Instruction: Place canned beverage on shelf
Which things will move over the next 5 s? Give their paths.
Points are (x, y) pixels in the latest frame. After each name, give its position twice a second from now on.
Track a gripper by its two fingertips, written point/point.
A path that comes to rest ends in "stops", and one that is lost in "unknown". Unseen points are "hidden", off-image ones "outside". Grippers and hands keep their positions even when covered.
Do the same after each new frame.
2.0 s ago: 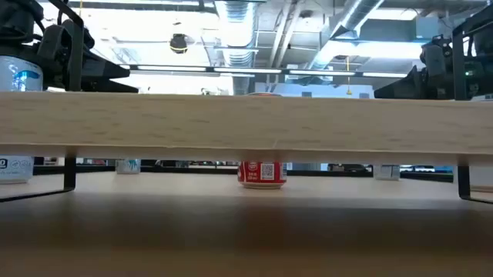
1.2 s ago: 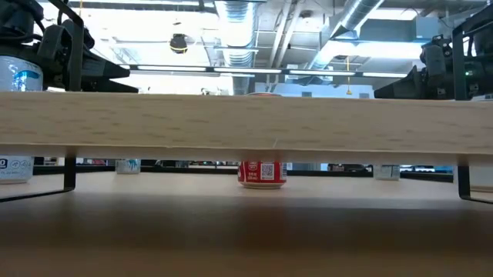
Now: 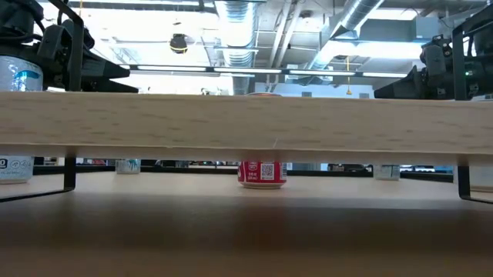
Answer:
left gripper: (129, 73)/(139, 91) (129, 73)/(139, 91) (137, 68)/(134, 98) (127, 25)/(139, 61) (131, 33)/(139, 59) (134, 29)/(142, 55) (159, 33)/(160, 53) (194, 48)/(192, 63) (229, 63)/(223, 73) (257, 75)/(249, 81) (262, 88)/(251, 92)
right gripper: (374, 92)/(376, 97) (374, 92)/(376, 97) (374, 92)/(376, 97) (374, 92)/(376, 97) (374, 76)/(377, 80) (379, 35)/(381, 39) (369, 18)/(370, 23) (360, 38)/(360, 45) (352, 58)/(351, 66) (352, 69)/(348, 81) (373, 55)/(366, 71)

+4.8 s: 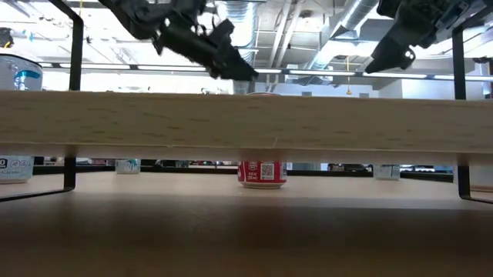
silver Diet Coke can: hidden hidden hidden hidden hidden hidden hidden (277, 6) hidden (456, 2) (437, 42)
left gripper: (259, 75)/(251, 80) (266, 107)/(250, 110) (266, 114)/(250, 117) (266, 121)/(250, 123) (265, 126)/(252, 127) (266, 117)/(256, 119) (270, 75)/(260, 79) outside outside outside (458, 12)/(424, 23)

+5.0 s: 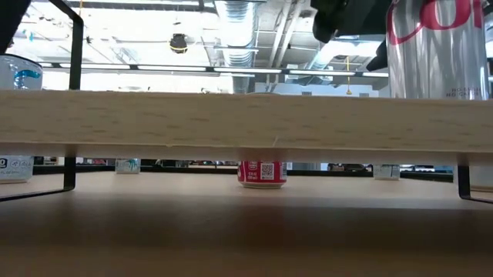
silver Diet Coke can: (437, 42) (444, 37) (488, 12) hidden (490, 38) (491, 45) stops
right gripper: (376, 54)/(367, 69) (376, 54)/(367, 69) (376, 53)/(368, 69) (381, 59)/(373, 75) (381, 59)/(373, 75) (381, 59)/(373, 75) (382, 60)/(374, 77) (384, 62)/(376, 79) stops

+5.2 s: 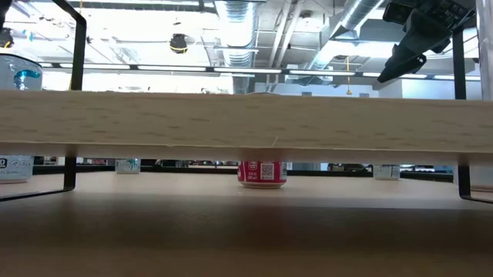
right gripper: (384, 62)/(377, 80) (384, 62)/(377, 80) (386, 64)/(378, 81) (387, 65)/(379, 82) (391, 68)/(381, 84) (399, 69)/(392, 84) (435, 72)/(433, 84) (434, 73)/(436, 84) (427, 68)/(430, 81) (426, 58)/(423, 73) (431, 60)/(435, 74)

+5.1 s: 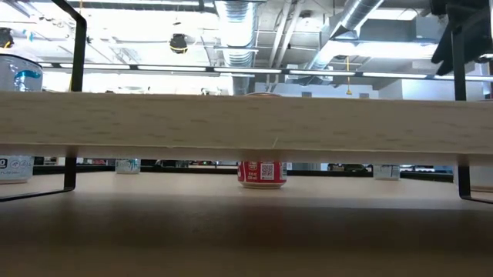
silver Diet Coke can: (481, 145) (481, 145) (481, 145) (481, 145) (481, 145) (481, 145) (481, 145) (481, 145) (481, 145) (481, 145) (452, 127)
right gripper: (432, 62)/(438, 75) (432, 78)/(444, 85) (443, 88)/(451, 95) (451, 91)/(461, 98) (459, 93)/(470, 98) (472, 98)/(485, 96) (476, 103)/(490, 98) (477, 110)/(491, 106) (478, 112)/(491, 110) (479, 114)/(491, 112) (451, 94)/(461, 93)

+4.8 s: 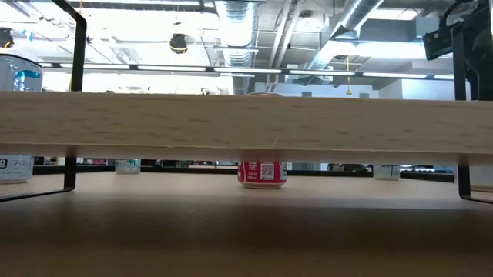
silver Diet Coke can: (481, 145) (408, 99) (372, 61) (399, 47) (424, 53) (432, 59) (440, 57) (447, 52) stops
right gripper: (478, 112)/(490, 111) (410, 67)/(418, 68) (377, 27)/(385, 26) (387, 8)/(402, 3) outside (427, 9)/(449, 2) outside outside outside outside outside

